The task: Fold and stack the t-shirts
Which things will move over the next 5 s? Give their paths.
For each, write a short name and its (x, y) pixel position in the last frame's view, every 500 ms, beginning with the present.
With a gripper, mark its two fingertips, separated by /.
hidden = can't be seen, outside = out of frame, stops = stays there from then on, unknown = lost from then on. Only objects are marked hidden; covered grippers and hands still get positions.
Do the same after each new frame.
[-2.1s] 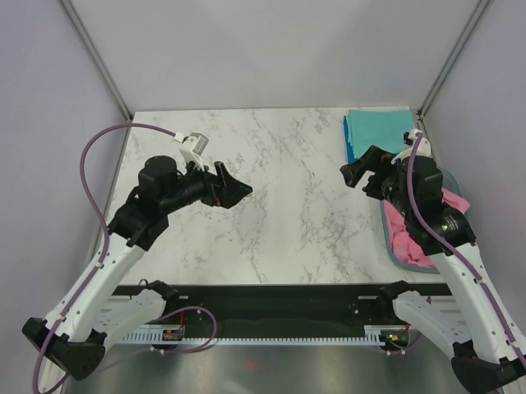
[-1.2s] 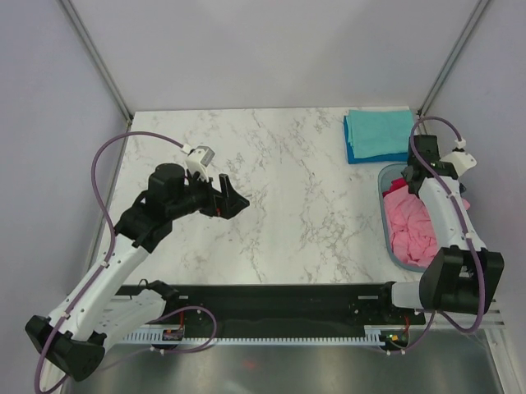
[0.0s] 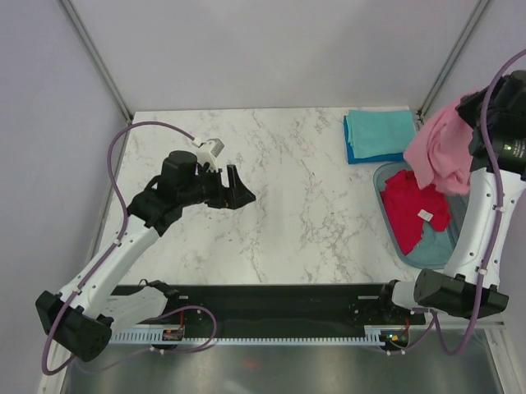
pink t-shirt: (444, 146) (385, 146) (320, 182) (266, 212) (264, 212) (273, 197) (301, 156) (294, 186) (285, 189) stops
robot's left gripper: (235, 194)/(254, 197) (221, 196)/(241, 198) (218, 202)/(240, 201) (218, 246)/(235, 241) (217, 261)/(229, 256) (225, 216)/(225, 216) (170, 154)/(170, 154) (181, 189)/(181, 189) (184, 191)/(184, 191) (193, 193)/(193, 193) (191, 193)/(191, 193)
robot's right gripper: (466, 99)/(466, 99) (382, 58)/(382, 58) (313, 191)/(327, 195) (318, 207)/(331, 211) (314, 207)/(326, 210) (323, 178)/(323, 178) (373, 116)/(373, 116) (309, 131)/(310, 131) (323, 156)/(335, 157) (337, 215)/(349, 217) (343, 219)/(343, 219)

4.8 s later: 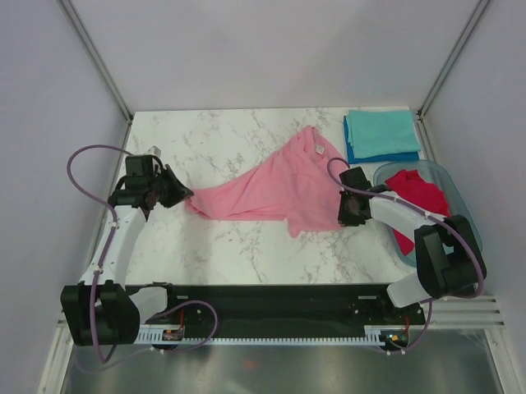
robot's right gripper: (342, 224)/(344, 224) (343, 199)/(348, 200) (337, 222)/(348, 224) (346, 222)/(346, 222) (336, 179)/(336, 179) (321, 178)/(329, 179) (334, 186)/(342, 187) (327, 192)/(333, 194) (324, 190)/(329, 193) (324, 186)/(330, 188) (324, 184)/(330, 187)

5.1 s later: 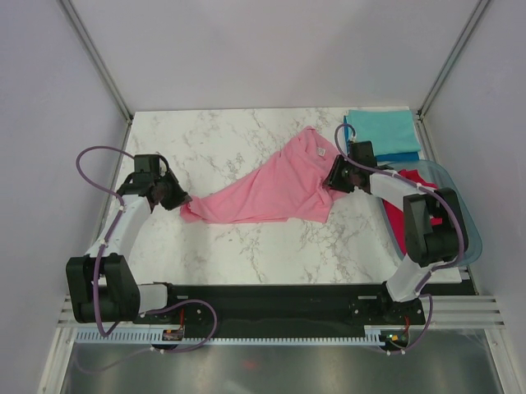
robot's left gripper: (190, 199)/(190, 199) (191, 198)/(191, 198) (191, 198)/(191, 198) (192, 198)/(192, 198) (191, 189)/(191, 189) (166, 186)/(179, 176) (180, 200)/(189, 190) (182, 193)/(185, 190) (185, 186)/(185, 186) (189, 184)/(189, 184) (189, 183)/(189, 183)
robot's right gripper: (324, 184)/(331, 187) (328, 180)/(332, 182) (327, 185)/(331, 187) (327, 183)/(328, 184) (353, 182)/(353, 182) (365, 194)/(365, 194) (360, 194)/(360, 194) (358, 197)/(358, 197) (355, 224)/(359, 227) (355, 232)/(360, 237) (357, 228)/(357, 228)

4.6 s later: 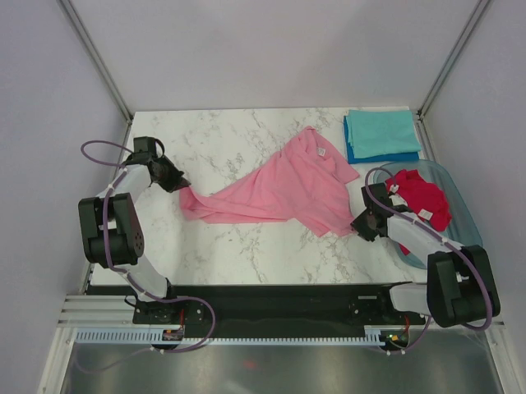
pink t-shirt: (288, 190) (274, 182) (291, 172) (298, 202) (265, 162) (258, 105) (269, 141) (260, 188) (268, 189) (284, 188) (279, 226)
robot's left gripper: (189, 183)/(189, 183) (187, 179)/(187, 179) (154, 112)/(154, 112) (131, 122)/(131, 122) (160, 103)/(160, 103) (118, 49)/(118, 49) (159, 176)/(159, 176) (154, 208)/(154, 208) (145, 178)/(145, 178) (121, 170)/(121, 170) (114, 134)/(114, 134)
robot's right gripper: (354, 229)/(359, 234) (360, 220)/(360, 220) (414, 114)/(414, 114) (470, 135)/(470, 135) (353, 75)/(353, 75) (386, 29)/(386, 29) (359, 171)/(359, 171) (358, 213)/(358, 213) (364, 197)/(364, 197) (458, 176)/(458, 176) (437, 119)/(437, 119)

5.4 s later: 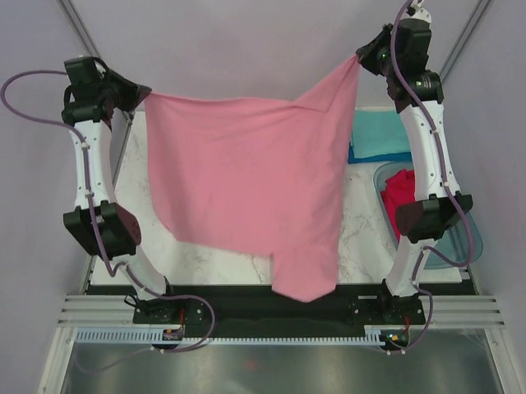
pink t-shirt: (256, 175) (258, 130) (256, 164) (254, 177) (252, 189) (251, 201) (250, 199) stops
robot's left gripper: (148, 88)/(148, 88) (136, 85)/(136, 85) (157, 205)/(157, 205) (152, 219)/(152, 219) (150, 223)/(150, 223) (147, 228)/(147, 228) (143, 231)/(143, 231) (143, 231)/(143, 231) (143, 225)/(143, 225) (138, 223)/(143, 214) (151, 215)/(156, 207)
robot's right gripper: (360, 50)/(360, 50) (387, 51)/(387, 51) (339, 210)/(339, 210) (342, 227)/(342, 227) (329, 208)/(329, 208) (331, 198)/(331, 198) (332, 188)/(332, 188) (329, 183)/(329, 183) (329, 180)/(329, 180) (317, 170)/(320, 170) (325, 194)/(330, 194)

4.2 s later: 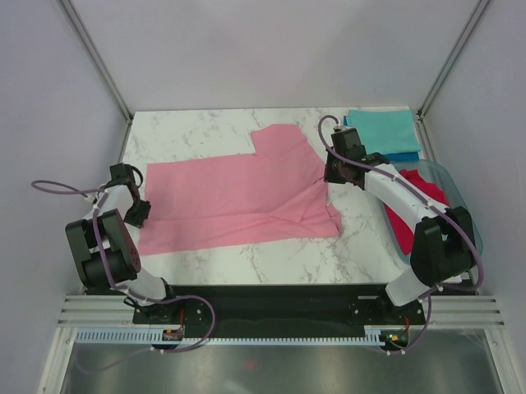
robot's left gripper: (141, 226)/(144, 219) (140, 218)/(145, 209) (156, 217)/(161, 209) (159, 210)/(164, 202) (160, 197)/(166, 190) (162, 219)/(169, 212) (157, 195)/(165, 187) (201, 194)/(209, 190) (202, 192)/(211, 188) (195, 189)/(204, 184) (194, 189)/(203, 185)
robot's right gripper: (327, 178)/(327, 178) (317, 169)/(322, 169) (327, 215)/(331, 216) (337, 236)/(339, 237) (332, 224)/(336, 225) (336, 239)/(338, 240) (331, 224)/(336, 226) (302, 220)/(309, 224) (299, 221)/(305, 225) (298, 215)/(298, 215) (281, 195)/(281, 195)

